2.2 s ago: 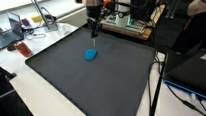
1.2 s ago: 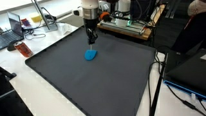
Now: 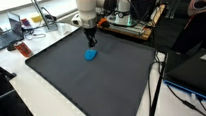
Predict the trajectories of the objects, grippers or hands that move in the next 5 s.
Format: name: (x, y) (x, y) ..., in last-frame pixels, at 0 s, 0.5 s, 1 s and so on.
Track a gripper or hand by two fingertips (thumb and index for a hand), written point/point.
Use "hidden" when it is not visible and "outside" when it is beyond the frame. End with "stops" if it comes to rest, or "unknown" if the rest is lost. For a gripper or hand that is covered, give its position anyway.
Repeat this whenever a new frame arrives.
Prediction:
blue play dough piece: (90, 54) (90, 54) (90, 54) (91, 53) (92, 51) (94, 49) (95, 47) stops
thin wooden stick: (92, 49) (92, 49) (91, 49) (92, 49) (93, 47) (94, 45) (95, 41) (96, 39) (98, 38) (98, 36) (94, 33)
gripper: (91, 45)/(92, 46) (91, 46)/(91, 47) (90, 46)/(91, 47) (91, 45)/(92, 46) (92, 43)/(93, 44) (93, 42)/(94, 43) (94, 37)/(95, 38) (95, 34)/(96, 35) (97, 32)/(98, 33) (97, 31)/(98, 32) (92, 28)/(93, 29)

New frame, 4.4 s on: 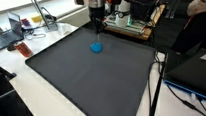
thin wooden stick: (98, 37) (95, 34) (92, 34) (91, 36) (91, 37) (90, 38) (89, 39) (86, 39) stops
gripper: (98, 31)/(99, 32) (93, 28)/(94, 29) (90, 27)/(91, 28) (89, 30)/(90, 31) (89, 34)/(90, 34) (89, 34)/(90, 34) (89, 35)/(89, 35) (85, 34)/(85, 34) (85, 36)/(85, 36) (86, 38)/(86, 38) (86, 36)/(86, 36)

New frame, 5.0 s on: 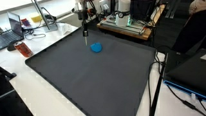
thin wooden stick: (86, 40) (87, 37) (88, 34) (90, 34) (94, 33) (96, 33) (97, 34) (98, 33) (97, 31) (96, 29) (95, 30)
gripper: (86, 36)/(86, 36) (87, 33)/(87, 33) (88, 30)/(88, 30) (90, 29)/(91, 30) (95, 28)/(96, 29) (99, 29)/(99, 30) (99, 29)/(99, 30) (100, 29)/(101, 30) (100, 27)/(100, 28) (99, 24)/(100, 25) (96, 26)/(96, 28)

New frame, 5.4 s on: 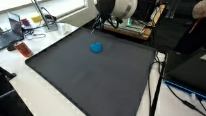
thin wooden stick: (93, 31) (92, 31) (92, 32) (92, 34) (90, 36) (89, 38) (89, 38) (89, 37) (89, 35) (91, 31) (94, 26)
human hand: outside outside outside (200, 8)/(192, 15) (194, 10)/(186, 14) (190, 10)/(182, 13) (186, 6)/(178, 9) outside outside outside outside
gripper: (95, 27)/(95, 29) (94, 28)/(94, 29) (93, 29)/(93, 30) (93, 31)/(93, 32) (90, 33)/(90, 34) (89, 35)/(89, 36) (89, 35)/(89, 36) (88, 35)/(88, 35) (88, 31)/(88, 32) (90, 26)/(89, 27) (94, 21)/(93, 21)

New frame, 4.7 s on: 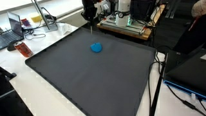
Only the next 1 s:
thin wooden stick: (91, 29) (95, 24) (98, 19)
gripper: (91, 25)/(90, 25) (95, 19)/(94, 19) (99, 14)/(98, 14)

